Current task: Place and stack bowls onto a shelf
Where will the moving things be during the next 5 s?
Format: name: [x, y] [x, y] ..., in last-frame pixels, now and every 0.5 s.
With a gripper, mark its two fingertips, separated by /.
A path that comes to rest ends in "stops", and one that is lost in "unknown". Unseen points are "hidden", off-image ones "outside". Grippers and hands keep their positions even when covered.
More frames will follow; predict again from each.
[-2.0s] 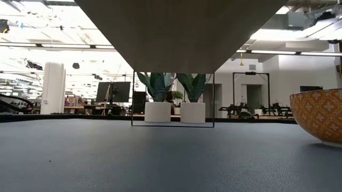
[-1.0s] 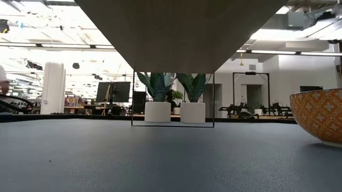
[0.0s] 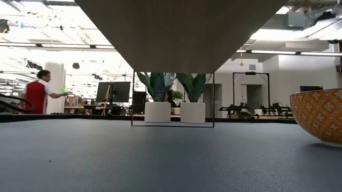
orange patterned bowl: [326, 117] [326, 117] [326, 117] [326, 117] [326, 117] [326, 117] [326, 117] [326, 117] [326, 117] [326, 117] [324, 106]
robot's right gripper: outside outside outside outside outside outside outside outside outside outside [330, 84]/[327, 92]

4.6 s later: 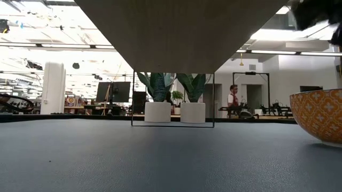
orange patterned bowl: [326, 117] [324, 103] [321, 89] hidden hidden hidden hidden hidden hidden hidden hidden
robot's right gripper: outside [327, 92]/[323, 98] [331, 104]/[331, 105] [325, 2]/[325, 3] outside outside outside outside outside outside outside

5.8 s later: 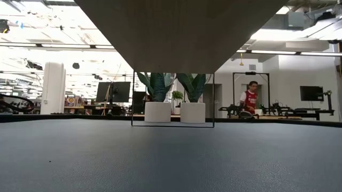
robot's left gripper: outside outside outside outside outside outside outside [21, 3]/outside [7, 10]/outside stops
robot's right gripper: outside outside outside outside outside outside/[282, 6] outside/[280, 13] [287, 38]/[275, 48] [283, 53]/[272, 60] stops

